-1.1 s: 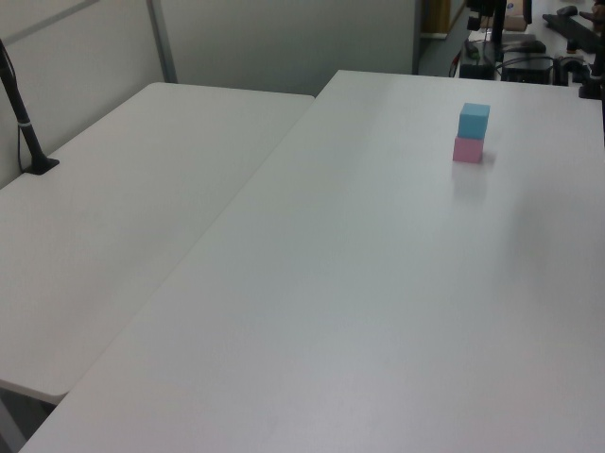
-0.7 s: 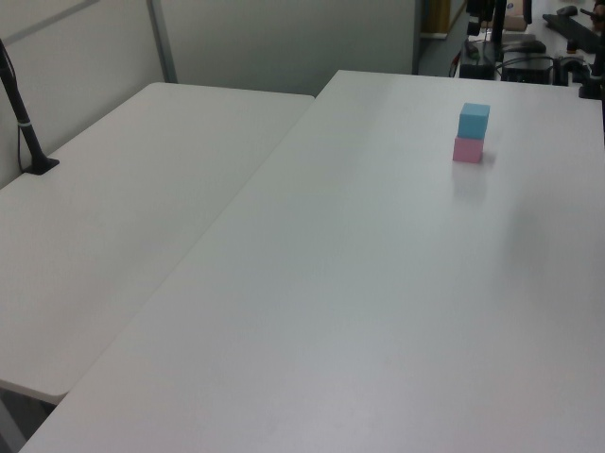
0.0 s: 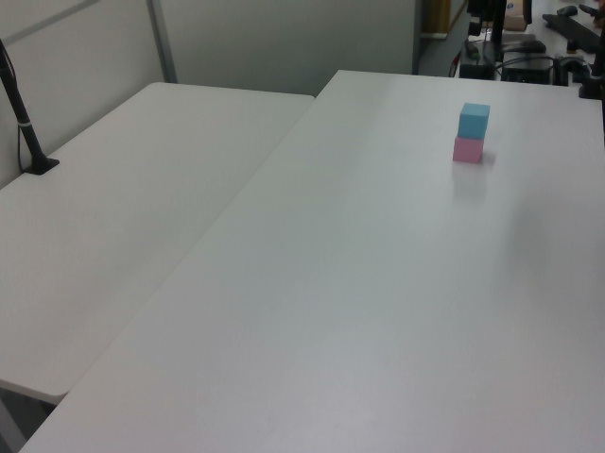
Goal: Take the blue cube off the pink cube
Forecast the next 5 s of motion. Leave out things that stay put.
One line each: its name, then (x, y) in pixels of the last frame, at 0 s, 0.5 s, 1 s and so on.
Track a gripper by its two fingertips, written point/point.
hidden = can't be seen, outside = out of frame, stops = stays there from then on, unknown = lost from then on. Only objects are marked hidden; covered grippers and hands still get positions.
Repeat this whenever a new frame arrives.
blue cube: (474, 122) (474, 122) (474, 122) (474, 122) (474, 122) (471, 122) (449, 129) (421, 149) (410, 171) stops
gripper: (489, 21)/(476, 35) (519, 8)/(520, 22) (497, 63)/(493, 79) (482, 91)/(477, 108) (482, 103)/(476, 120) (478, 113)/(473, 124) (452, 114)/(446, 126) (424, 148)/(417, 161) (418, 158)/(409, 175) (434, 109)/(421, 129) (491, 38)/(475, 54)

